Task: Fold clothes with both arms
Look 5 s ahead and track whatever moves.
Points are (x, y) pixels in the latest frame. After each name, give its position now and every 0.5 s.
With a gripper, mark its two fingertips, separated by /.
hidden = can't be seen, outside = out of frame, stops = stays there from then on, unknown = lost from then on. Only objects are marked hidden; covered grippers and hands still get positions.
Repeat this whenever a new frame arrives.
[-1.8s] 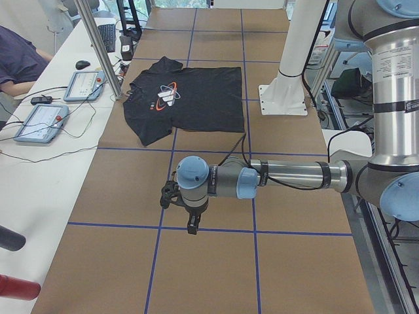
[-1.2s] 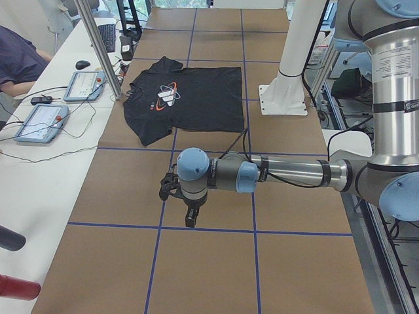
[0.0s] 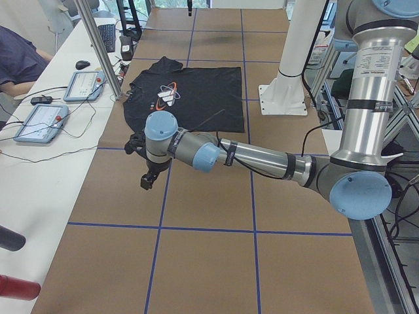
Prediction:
robot's left gripper: (149, 186)/(164, 168) (138, 183)/(154, 167) stops
robot's right gripper: (191, 16)/(190, 11) (178, 31)/(179, 26) (170, 45)/(172, 40) (166, 52)/(168, 46) (165, 54)/(167, 50) (165, 57)/(167, 53) (165, 59)/(167, 55) (165, 59)/(166, 57) (164, 57)/(164, 57) (158, 61)/(158, 61) (155, 68)/(155, 68)

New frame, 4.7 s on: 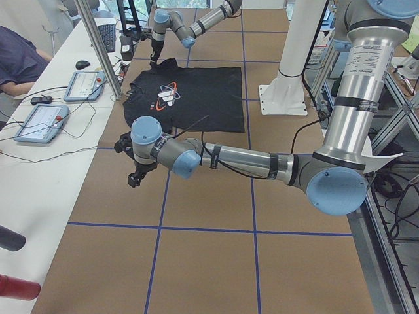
robot's left gripper: (138, 184)/(155, 168) (138, 184)/(155, 168) (139, 184)/(155, 168) (138, 184)/(154, 168) (136, 172)/(152, 157) (139, 146)/(151, 131) (137, 143)/(145, 128) (134, 145)/(142, 132) (134, 148)/(142, 135) (137, 147)/(144, 138) (141, 146)/(146, 138)
robot's right gripper: (156, 65)/(156, 64) (154, 70)/(155, 70) (156, 76)/(156, 76) (156, 78)/(158, 76) (154, 72)/(159, 65) (157, 56)/(161, 48) (167, 36)/(169, 30) (176, 26)/(176, 20) stops

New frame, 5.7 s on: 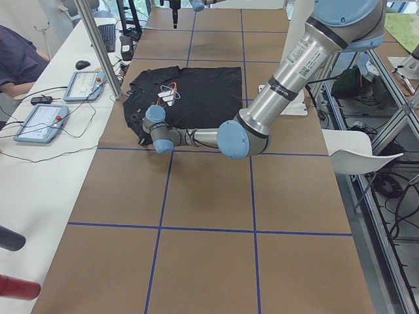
robot's left gripper: (144, 143)/(148, 138) (145, 141)/(147, 139) (146, 137)/(146, 136) (148, 118)/(149, 118) (155, 100)/(155, 100) (155, 96)/(155, 96) (157, 95)/(157, 93) (162, 96)/(164, 83) (174, 105)/(176, 91) (198, 122)/(200, 107) (224, 127)/(226, 112)
robot's right gripper: (176, 28)/(176, 22) (176, 29)/(176, 23) (176, 29)/(176, 23) (176, 29)/(176, 23) (176, 29)/(176, 23) (176, 29)/(176, 23) (176, 30)/(176, 24) (175, 32)/(176, 26) (188, 37)/(191, 32) (212, 43)/(213, 37) (227, 45)/(229, 39)

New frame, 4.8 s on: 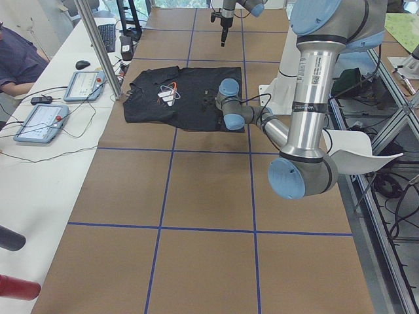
robot's left gripper: (217, 127)/(219, 112) (235, 129)/(236, 115) (241, 132)/(241, 118) (241, 132)/(242, 121) (241, 131)/(241, 123) (241, 132)/(242, 125) (242, 131)/(242, 125) (242, 132)/(242, 126) stops
robot's right gripper: (223, 45)/(225, 39) (232, 48)/(234, 41) stops

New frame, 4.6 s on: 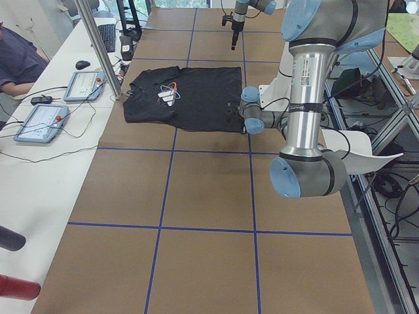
robot's left gripper: (243, 133)/(243, 128) (243, 130)/(243, 129) (243, 128)/(243, 128) (243, 126)/(243, 125) (243, 123)/(243, 123) stops
robot's right gripper: (234, 49)/(235, 42) (234, 49)/(235, 42) (234, 50)/(235, 43) (232, 56)/(233, 50) (233, 64)/(235, 58) (237, 67)/(238, 62) (239, 67)/(240, 64) stops

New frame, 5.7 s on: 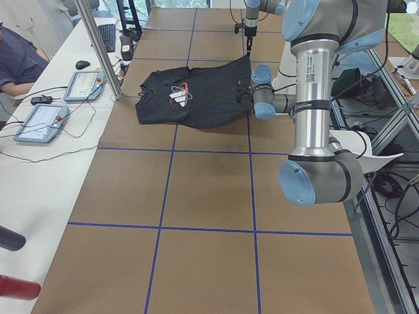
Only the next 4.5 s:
black printed T-shirt: (196, 94) (200, 95) (203, 96) (198, 96) (194, 95) (193, 94) (191, 94) (189, 94) stops
robot's left gripper: (256, 108)/(256, 108) (269, 98)/(269, 97) (257, 99)/(257, 99) (233, 97)/(233, 97) (220, 88)/(220, 88) (203, 87)/(203, 86) (187, 93)/(187, 93) (176, 99)/(176, 99) (169, 109)/(169, 109) (162, 115)/(162, 115)
robot's right gripper: (249, 54)/(249, 54) (261, 45)/(261, 45) (248, 43)/(248, 43) (234, 43)/(234, 43) (227, 43)/(227, 43) (215, 47)/(215, 47) (203, 47)/(203, 47) (194, 44)/(194, 44) (185, 50)/(185, 50) (179, 54)/(180, 54)

